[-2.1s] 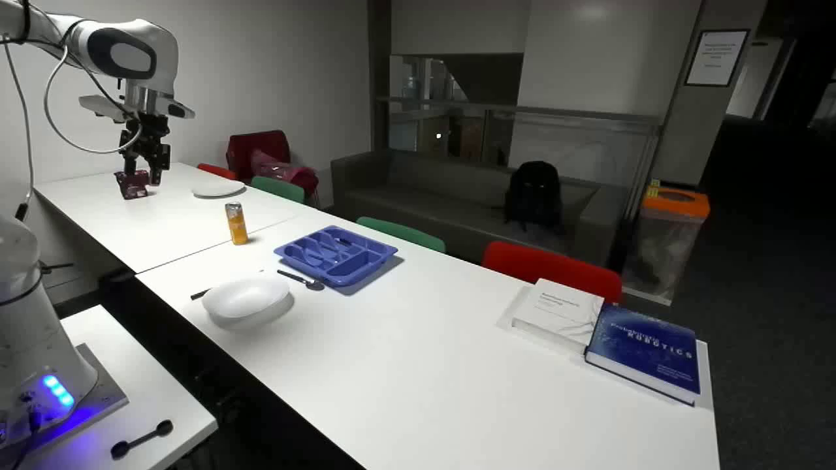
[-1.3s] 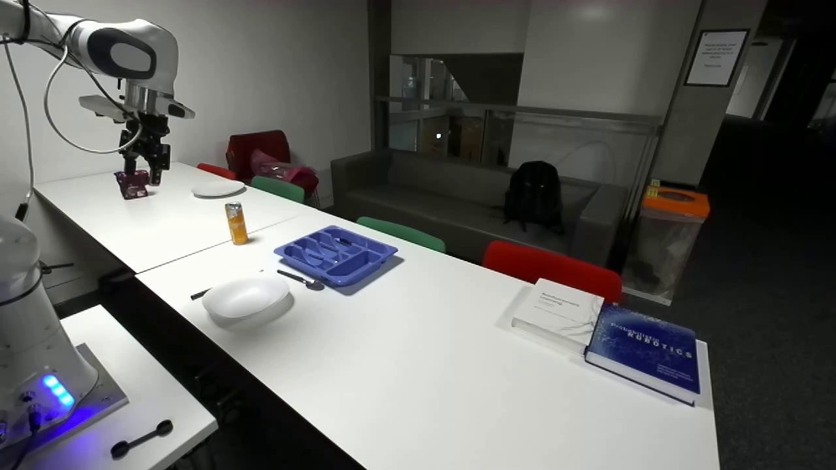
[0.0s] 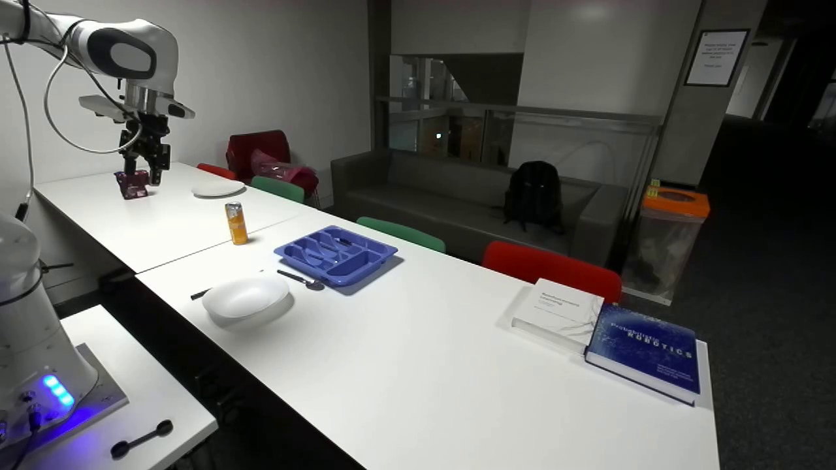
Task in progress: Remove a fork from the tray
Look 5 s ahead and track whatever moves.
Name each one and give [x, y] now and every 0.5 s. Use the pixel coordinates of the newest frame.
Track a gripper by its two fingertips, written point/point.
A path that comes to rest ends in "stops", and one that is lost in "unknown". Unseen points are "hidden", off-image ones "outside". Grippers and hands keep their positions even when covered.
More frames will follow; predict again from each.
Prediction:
gripper: [155, 186]/[133, 176] [155, 186]/[133, 176] [155, 186]/[133, 176] [155, 186]/[133, 176] [156, 186]/[133, 176] [178, 163]/[166, 148] [204, 159]/[203, 143] [207, 159]/[211, 143] [222, 163]/[236, 148] [251, 185]/[271, 172] [260, 187]/[283, 177]

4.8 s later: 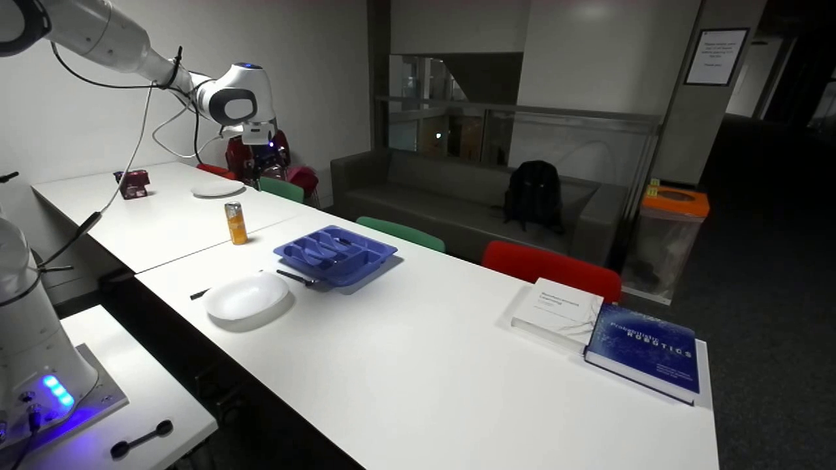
gripper: [261, 191]/[284, 181] [264, 190]/[286, 179] [279, 203]/[300, 193] [285, 219]/[306, 211] [285, 236]/[304, 228] [286, 235]/[306, 227] [290, 236]/[309, 228] [292, 246]/[310, 239] [299, 257]/[309, 252] [302, 264]/[311, 260] [304, 266]/[314, 262]

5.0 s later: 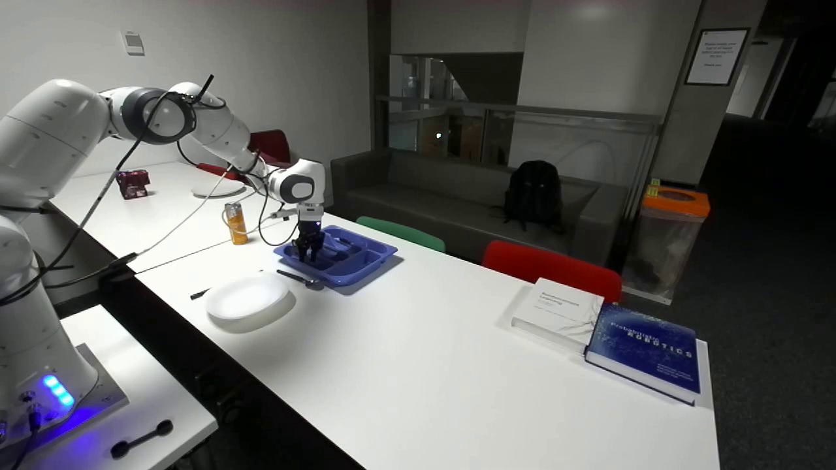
gripper: [304, 266]/[314, 262] [303, 268]/[314, 264] [302, 271]/[311, 267] [303, 270]/[306, 269] [302, 265]/[305, 264] [294, 251]/[298, 250] [295, 248]/[298, 247] [294, 251]/[297, 249] [301, 250]/[303, 248] [316, 258]/[318, 256] [314, 260]/[316, 258]

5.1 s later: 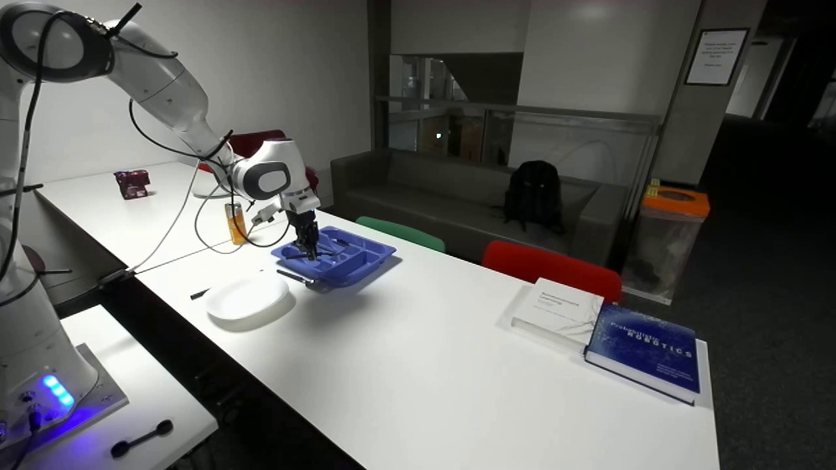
black-handled fork: [311, 256] [311, 258] [314, 270] [318, 279] [315, 284] [309, 292] [295, 305] [292, 314] [287, 309] stops
gripper: [314, 260]/[316, 258] [315, 263]/[316, 260] [320, 273]/[319, 271] [324, 284]/[322, 282] [323, 284]/[322, 282] [314, 295]/[312, 293] [301, 308]/[299, 306] [299, 319]/[297, 317] [294, 313]/[291, 311] stops

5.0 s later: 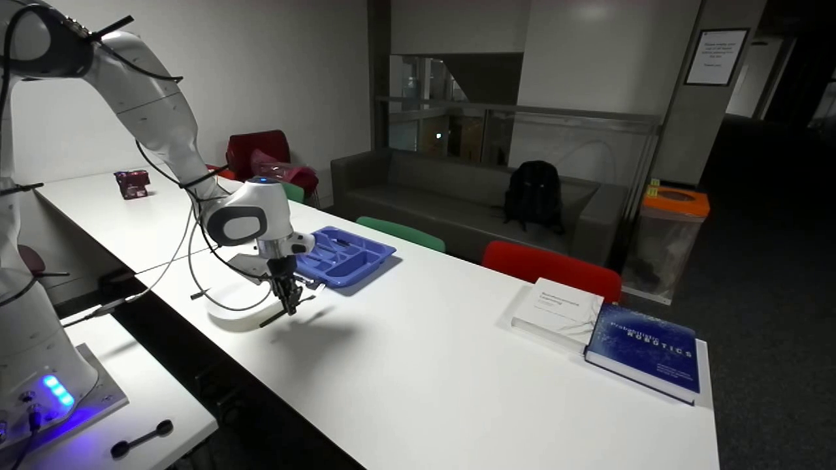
gripper: [293, 314]/[290, 312] [295, 311]/[291, 309] [289, 306]/[285, 304] [289, 313]/[285, 311] [289, 315]/[285, 313] [289, 318]/[285, 316] [285, 318]/[282, 316] [283, 321]/[279, 320] stops

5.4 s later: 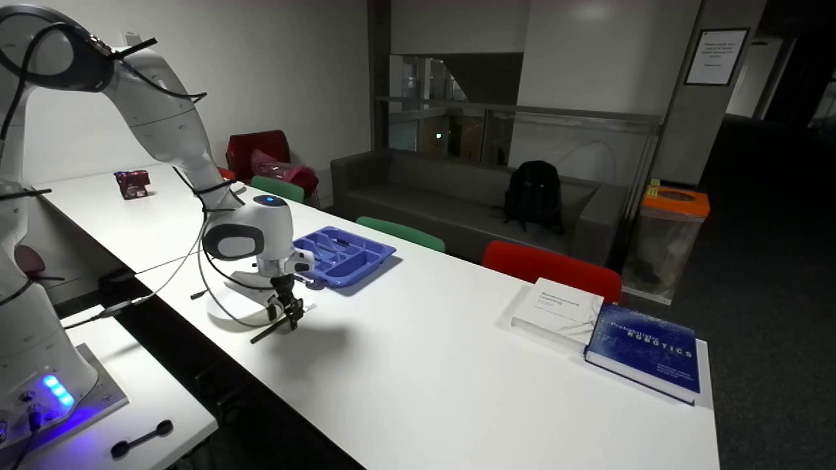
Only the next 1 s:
gripper: [294, 330]/[274, 320] [294, 333]/[276, 321] [276, 335]/[262, 316]

